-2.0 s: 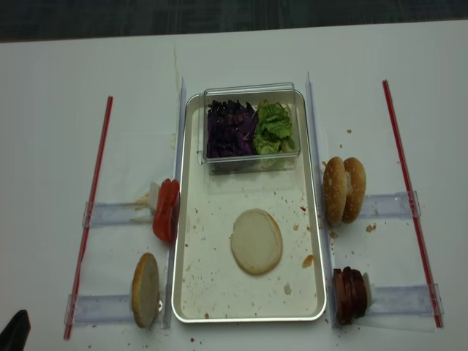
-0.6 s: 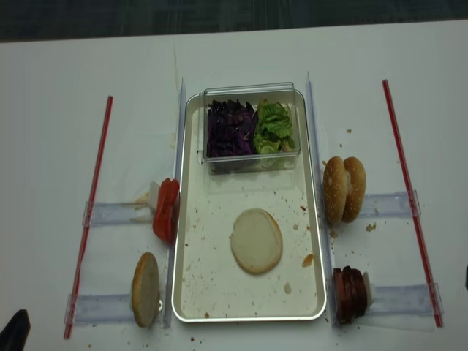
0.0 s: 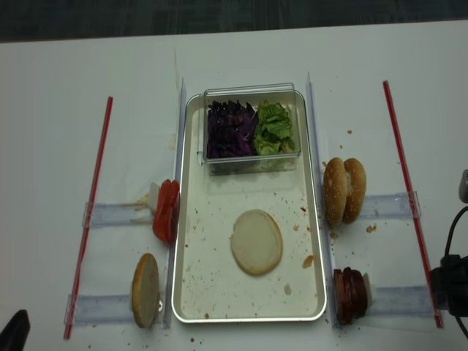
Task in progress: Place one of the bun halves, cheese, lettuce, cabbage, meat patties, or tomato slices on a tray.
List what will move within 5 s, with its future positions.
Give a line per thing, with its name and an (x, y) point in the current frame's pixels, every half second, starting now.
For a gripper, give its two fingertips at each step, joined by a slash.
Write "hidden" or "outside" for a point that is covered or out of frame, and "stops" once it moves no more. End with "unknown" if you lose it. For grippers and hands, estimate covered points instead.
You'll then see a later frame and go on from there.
green lettuce leaf: (275, 121) (275, 121) (275, 121) (275, 121) (275, 121) (275, 121) (275, 121) (275, 123) (276, 128) (277, 131) (277, 124)
right gripper: (439, 309)/(467, 311) (427, 244)/(465, 242) (397, 141)/(440, 141) (386, 105)/(428, 105) (367, 104)/(407, 102) (304, 115)/(342, 103) (269, 128)/(304, 110) (262, 133)/(293, 116) (266, 139)/(290, 124) (271, 137)/(285, 129) (276, 123)/(281, 120)

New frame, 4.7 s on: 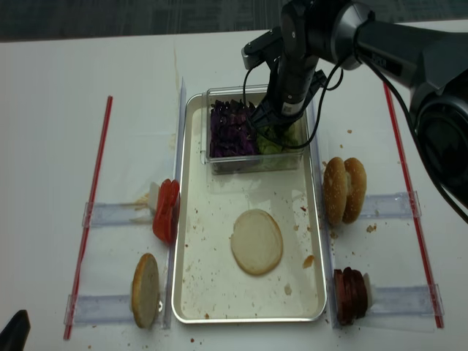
green lettuce leaf: (277, 130) (277, 119) (277, 107) (287, 115) (302, 132) (307, 172) (274, 201) (262, 227) (258, 233) (255, 233) (252, 233)
right gripper: (276, 134)/(281, 131) (276, 115)/(281, 112) (276, 96)/(281, 94) (288, 107)/(292, 104) (304, 128)/(309, 125) (307, 166)/(312, 163) (273, 197)/(278, 194) (261, 225)/(266, 221) (257, 232)/(262, 229) (251, 238)/(271, 222) (247, 243)/(280, 215)

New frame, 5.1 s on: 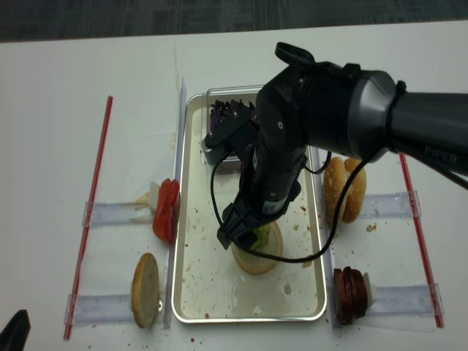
right gripper: (247, 243)/(280, 215) (256, 228)/(291, 197) (312, 159)/(350, 139) (363, 144)/(406, 133) (405, 145)/(450, 142) (422, 198)/(457, 198) (439, 252)/(463, 255) (449, 282)/(467, 287) outside outside outside

